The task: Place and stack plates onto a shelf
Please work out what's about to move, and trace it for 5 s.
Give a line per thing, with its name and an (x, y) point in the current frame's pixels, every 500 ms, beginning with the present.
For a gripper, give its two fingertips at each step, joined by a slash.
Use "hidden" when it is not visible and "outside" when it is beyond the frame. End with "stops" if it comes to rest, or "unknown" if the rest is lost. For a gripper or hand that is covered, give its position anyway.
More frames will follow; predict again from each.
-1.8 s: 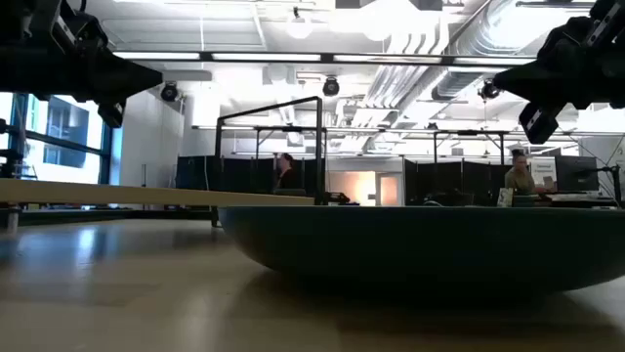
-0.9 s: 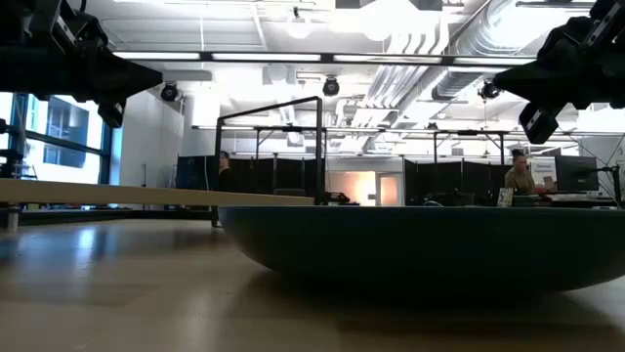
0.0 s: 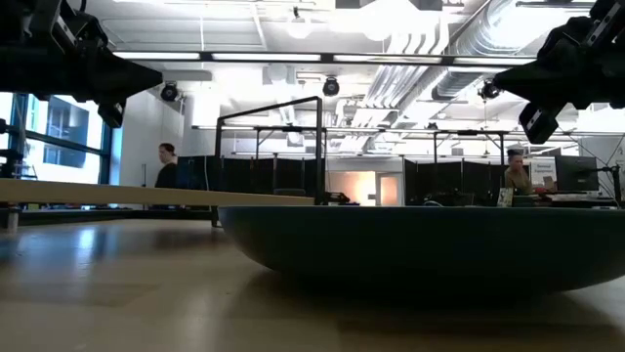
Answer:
robot's right gripper: (496, 80)/(496, 80) (496, 80)/(496, 80) (496, 80)/(496, 80) (496, 80)/(496, 80) (496, 80)/(496, 80) (496, 80)/(496, 80) (496, 80)/(496, 80) (489, 75)/(489, 75) (482, 63)/(481, 65) (493, 143)/(512, 165) (516, 211)/(552, 224)

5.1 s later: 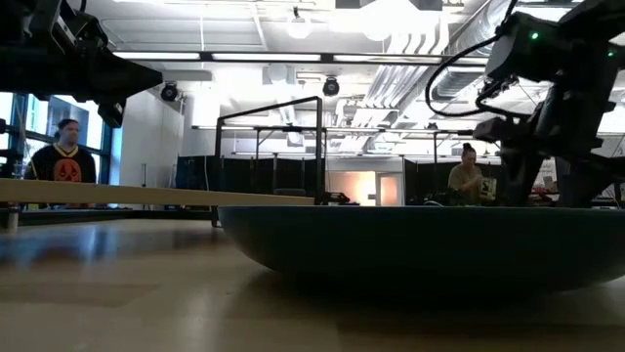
black plate: hidden hidden hidden (429, 86) (297, 61) (203, 97) (202, 107) (202, 108) (202, 115) (199, 130) (196, 145)
teal plate: (435, 250) (435, 250) (427, 259) (422, 265) stops
robot's right gripper: (510, 217)/(547, 229) (528, 235)/(530, 235) (520, 167)/(520, 167) (471, 113)/(471, 113) (363, 113)/(363, 113) (316, 140)/(316, 140) (311, 137)/(311, 137) (311, 137)/(311, 137) (310, 136)/(310, 136) (280, 135)/(280, 135) (272, 166)/(272, 166)

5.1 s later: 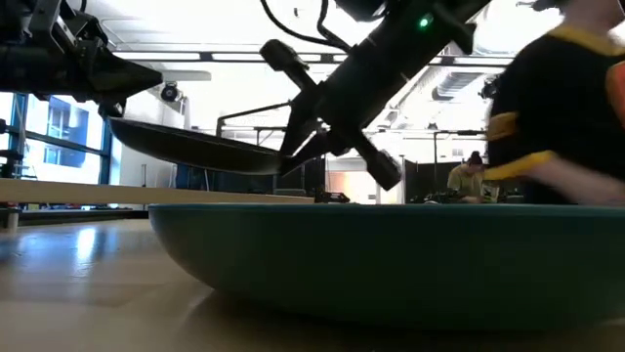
black plate: (195, 148) (197, 164) (198, 175) stops
robot's right gripper: (273, 171)/(273, 171) (269, 181)/(270, 183) (262, 164)/(284, 189) (264, 103)/(283, 125) (176, 127)/(176, 128) (138, 170)/(138, 170) (148, 170)/(148, 170) (162, 183)/(162, 183) (235, 145)/(235, 145) (404, 132)/(404, 132) (389, 56)/(389, 56)

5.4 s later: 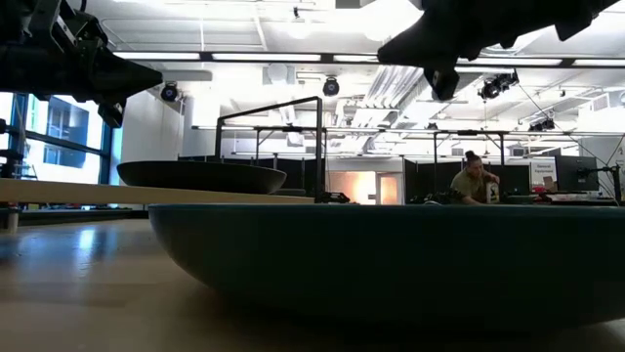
robot's left gripper: (165, 79)/(165, 79) (165, 79)/(165, 79) (168, 69)/(168, 69) (167, 70)/(167, 70) (167, 70)/(167, 70) (167, 70)/(167, 70) (167, 68)/(167, 68) (164, 53)/(164, 53) (174, 35)/(174, 35) outside outside
robot's right gripper: (376, 55)/(376, 55) (365, 65)/(365, 65) (367, 60)/(367, 60) (367, 59)/(367, 59) (367, 59)/(367, 59) (367, 59)/(367, 59) (367, 59)/(367, 59) (367, 59)/(367, 59) (366, 54)/(366, 54) (359, 32)/(359, 32) (357, 25)/(357, 25)

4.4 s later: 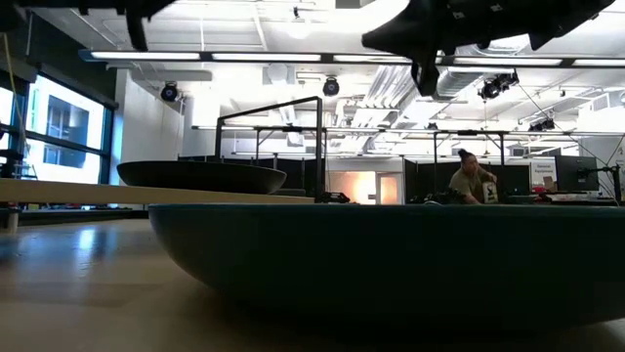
light green plate: hidden hidden hidden hidden hidden hidden hidden hidden (475, 16) (204, 35) (93, 94)
robot's right gripper: (360, 38)/(360, 38) (358, 26)/(358, 26) (385, 10)/(387, 34) outside outside outside outside outside (485, 76)/(485, 76) (264, 109)/(264, 109) (156, 135)/(156, 135)

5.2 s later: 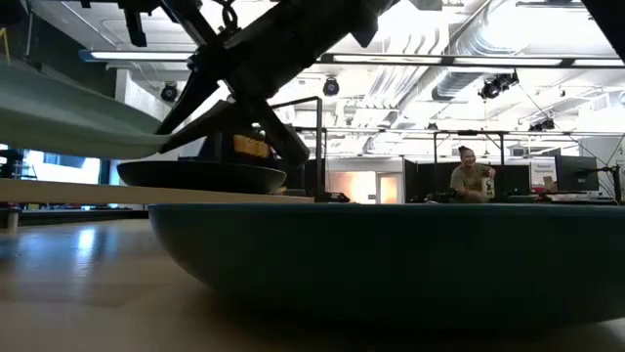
light green plate: (49, 117) (49, 120) (51, 141) (44, 151) (41, 158) stops
robot's right gripper: (154, 145)/(154, 145) (154, 149)/(154, 149) (152, 166)/(152, 166) (139, 151)/(145, 157) (136, 118)/(163, 150) (275, 60)/(291, 90) (395, 13)/(404, 58) outside/(377, 28) (491, 140)/(516, 147) (503, 205)/(527, 216) (504, 221)/(528, 231)

